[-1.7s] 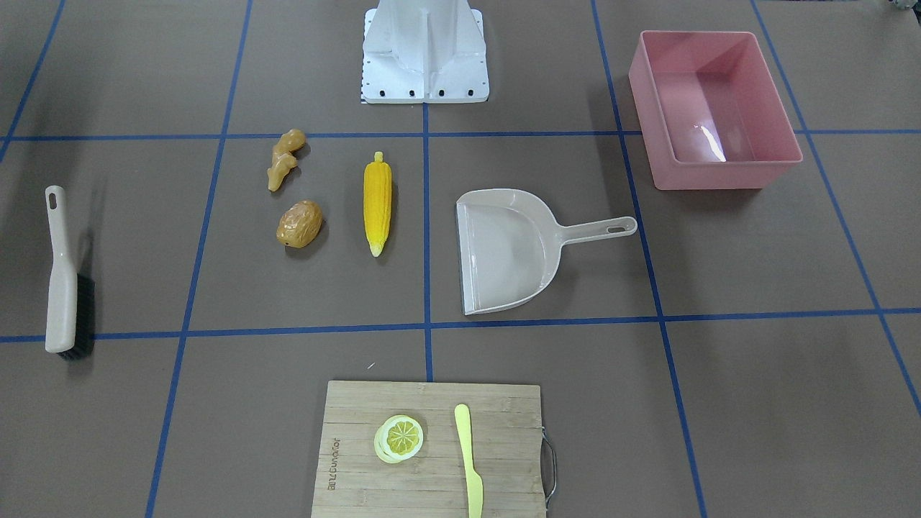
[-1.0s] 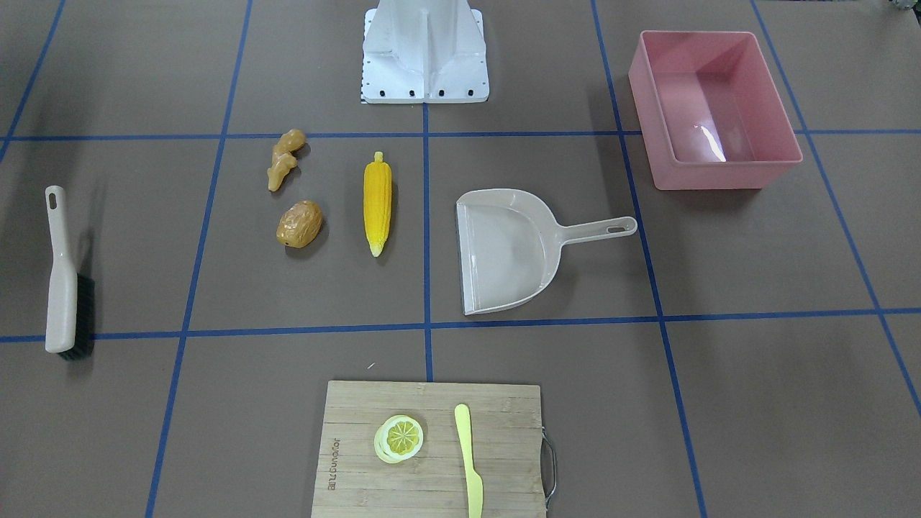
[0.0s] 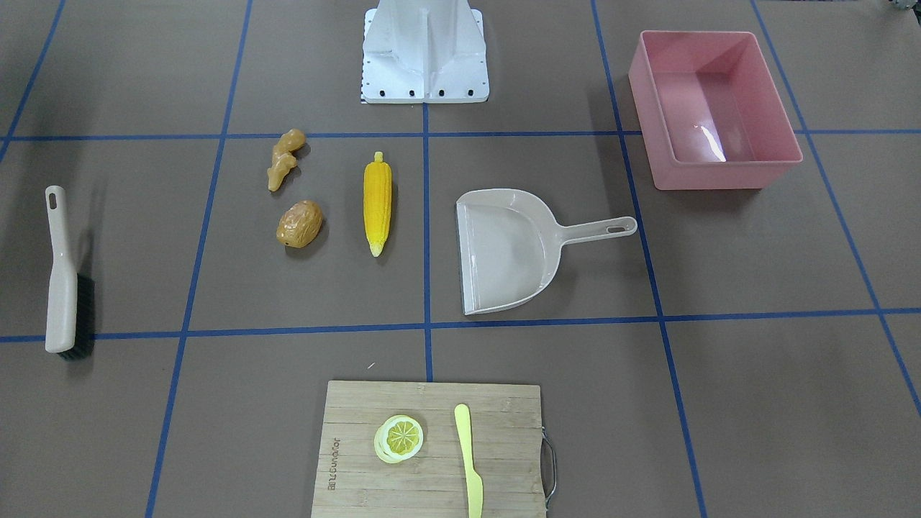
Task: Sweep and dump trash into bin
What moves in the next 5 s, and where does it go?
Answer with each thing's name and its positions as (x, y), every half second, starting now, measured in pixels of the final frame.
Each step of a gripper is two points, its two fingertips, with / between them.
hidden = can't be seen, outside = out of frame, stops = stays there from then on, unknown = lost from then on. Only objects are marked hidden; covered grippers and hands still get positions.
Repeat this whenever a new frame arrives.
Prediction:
white brush with black bristles: (66, 282) (66, 282) (66, 282) (66, 282) (66, 282) (66, 282) (64, 283) (59, 285) (53, 288) (39, 286) (25, 284)
robot's left gripper: outside outside outside (920, 234)/(848, 208) (848, 243)/(789, 197) (787, 244)/(740, 194) (707, 257)/(674, 206) (635, 258)/(616, 209) (601, 247)/(589, 200) (589, 249)/(580, 204) (585, 256)/(576, 213)
robot's right gripper: outside outside (5, 182)/outside (49, 196)/outside (74, 215)/(14, 221) (82, 217)/(28, 223) (81, 221)/(45, 225) (73, 223)/(57, 225) (70, 225)/(53, 227) (60, 230)/(42, 232) (61, 225)/(43, 226)

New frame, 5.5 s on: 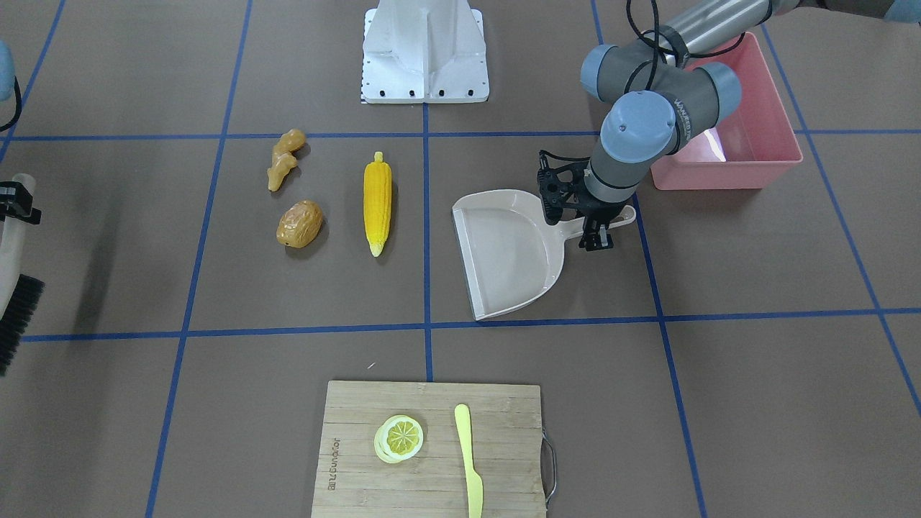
white brush with black bristles: (10, 282) (1, 242) (0, 210) (5, 146) (38, 119) (90, 125) (142, 131) (183, 134) (220, 136) (257, 138) (260, 124)
white dustpan: (522, 249) (533, 258) (539, 249) (533, 234) (516, 221) (494, 209) (473, 197) (465, 195) (461, 196) stops
robot's left gripper: (584, 253)/(578, 224) (595, 255)/(591, 239) (609, 250)/(605, 234) (604, 234)/(600, 218) (579, 213)/(576, 197) (546, 202)/(545, 186) (531, 202)/(531, 187) (521, 203)/(520, 188) stops
robot's right gripper: (41, 217)/(25, 218) (29, 196)/(15, 196) (26, 172)/(14, 170) (42, 102)/(32, 99) (57, 42)/(48, 39) (109, 36)/(98, 36) (168, 67)/(155, 69) (232, 110)/(220, 109) (268, 117)/(258, 115) (293, 90)/(283, 90) (280, 66)/(270, 67)

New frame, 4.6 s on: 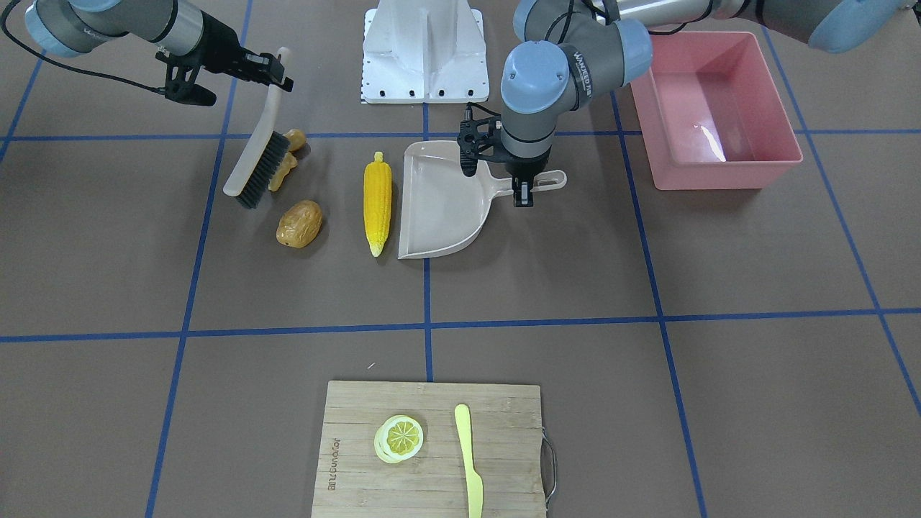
white brush with black bristles: (260, 138) (260, 122) (259, 107) (266, 112) (273, 117) (280, 122) (302, 132) (326, 142) (348, 152) (358, 156) (340, 151)
tan ginger root: (285, 158) (285, 158) (285, 158) (293, 160) (301, 161) (308, 162) (329, 170) (351, 177) (366, 183) stops
robot's right gripper: (294, 86)/(284, 86) (277, 65)/(267, 66) (278, 54)/(268, 56) (281, 57)/(271, 59) (284, 68)/(274, 70) (298, 72)/(288, 74) (322, 88)/(312, 91) (356, 97)/(346, 98) (376, 97)/(365, 99) (383, 105)/(372, 106) (357, 108)/(346, 109)

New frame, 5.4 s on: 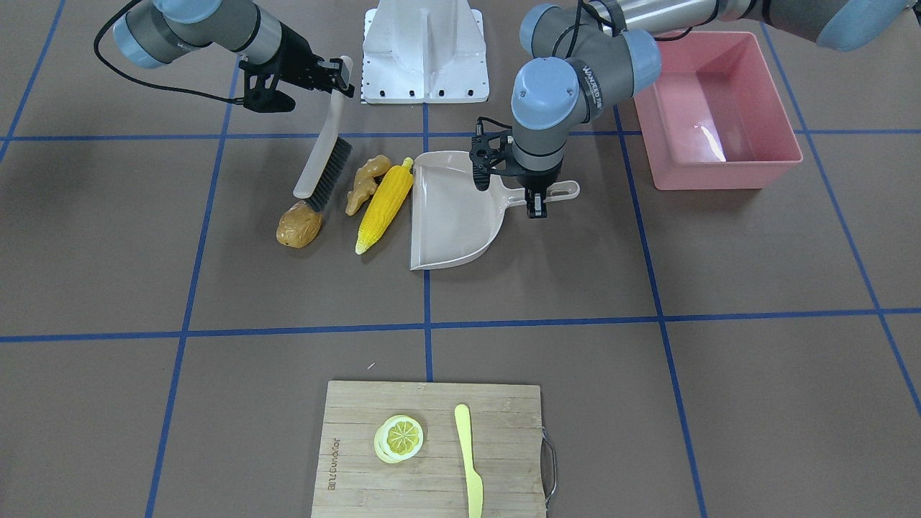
white brush with black bristles: (325, 147) (340, 144) (354, 148) (367, 158) (376, 168) (386, 177) (395, 186) (407, 190) (419, 193) (422, 195) (391, 199)
yellow corn cob: (384, 206) (385, 206) (392, 209) (403, 215) (411, 223) (419, 232) (427, 241) (433, 249) (438, 256) stops
tan ginger root: (367, 183) (369, 183) (377, 187) (390, 193) (399, 201) (408, 208) (417, 215) (428, 221) (441, 226) stops
robot's right gripper: (355, 94)/(344, 95) (368, 86)/(358, 87) (382, 93)/(372, 93) (396, 104)/(385, 105) (408, 119)/(397, 119) (415, 128)/(404, 128) (426, 137)/(415, 137) (436, 140)/(425, 140) (446, 139)/(435, 140) (454, 145)/(442, 145) (422, 141)/(410, 140)

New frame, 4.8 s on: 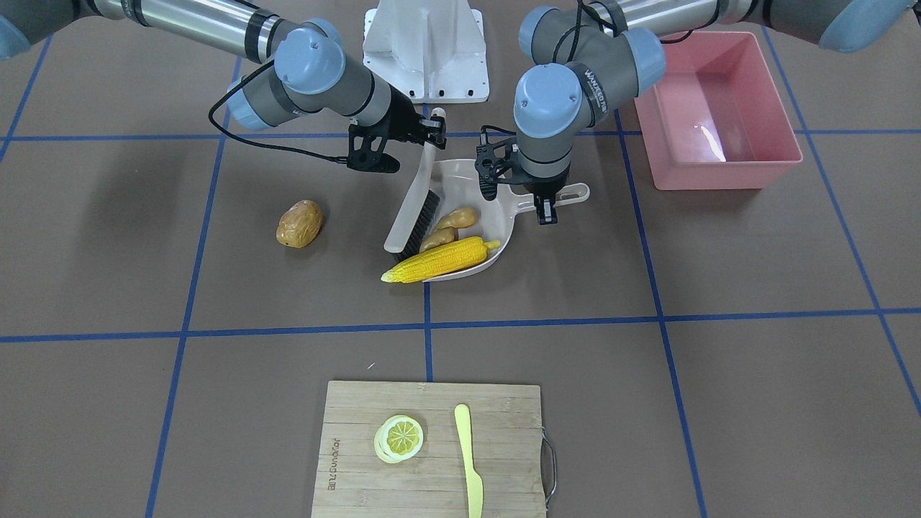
white brush with black bristles: (416, 197) (340, 203) (275, 199) (238, 171) (255, 177) (280, 188) (310, 196) (345, 196) (360, 201) (374, 205) (385, 203)
brown potato: (299, 224) (299, 224) (299, 224) (299, 224) (309, 226) (320, 229) (340, 231) (374, 235) (387, 237) (400, 239) (411, 234)
robot's right gripper: (439, 144)/(427, 143) (376, 142)/(364, 140) (299, 140)/(287, 140) (259, 110)/(248, 111) (276, 107)/(265, 110) (303, 131)/(291, 133) (337, 141)/(325, 143) (364, 138)/(352, 140) (380, 146)/(368, 148) (392, 151)/(380, 153) (401, 149)/(389, 151)

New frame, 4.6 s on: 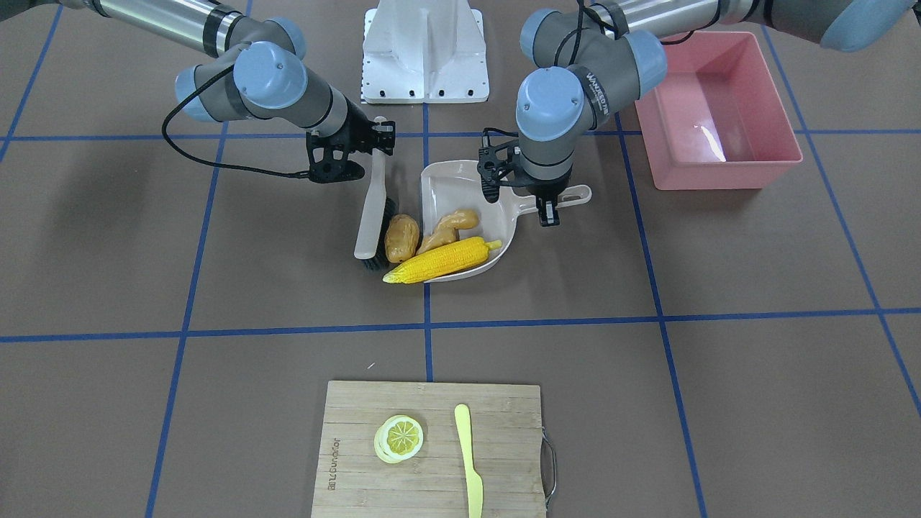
white brush with black bristles: (376, 206) (386, 203) (396, 201) (409, 198) (421, 196) (427, 195) (423, 195) (415, 193) (404, 191) (391, 187) (379, 184)
yellow corn cob: (442, 260) (443, 260) (443, 261) (442, 262) (441, 263) (440, 264) (437, 265) (432, 266) (429, 267) stops
tan ginger root: (448, 230) (456, 227) (464, 224) (470, 222) (476, 221) (479, 220) (478, 220) (474, 221) stops
brown potato: (401, 239) (412, 234) (423, 229) (434, 225) (445, 221) (450, 219) (449, 219) (443, 220) (437, 221) (432, 222) (427, 223)
robot's left gripper: (545, 222)/(543, 207) (544, 222)/(543, 207) (545, 222)/(543, 206) (545, 222)/(543, 206) (543, 222)/(541, 207) (541, 223)/(540, 208) (541, 224)/(540, 209) (535, 227)/(534, 211) (529, 228)/(529, 213) stops
robot's right gripper: (393, 151)/(381, 153) (402, 149)/(390, 151) (415, 148)/(403, 150) (430, 146)/(417, 147) (444, 140)/(432, 141) (455, 138)/(442, 139) (450, 139)/(438, 139) (443, 137)/(430, 137) (431, 133)/(418, 132) (414, 128)/(401, 127) (406, 129)/(392, 127)

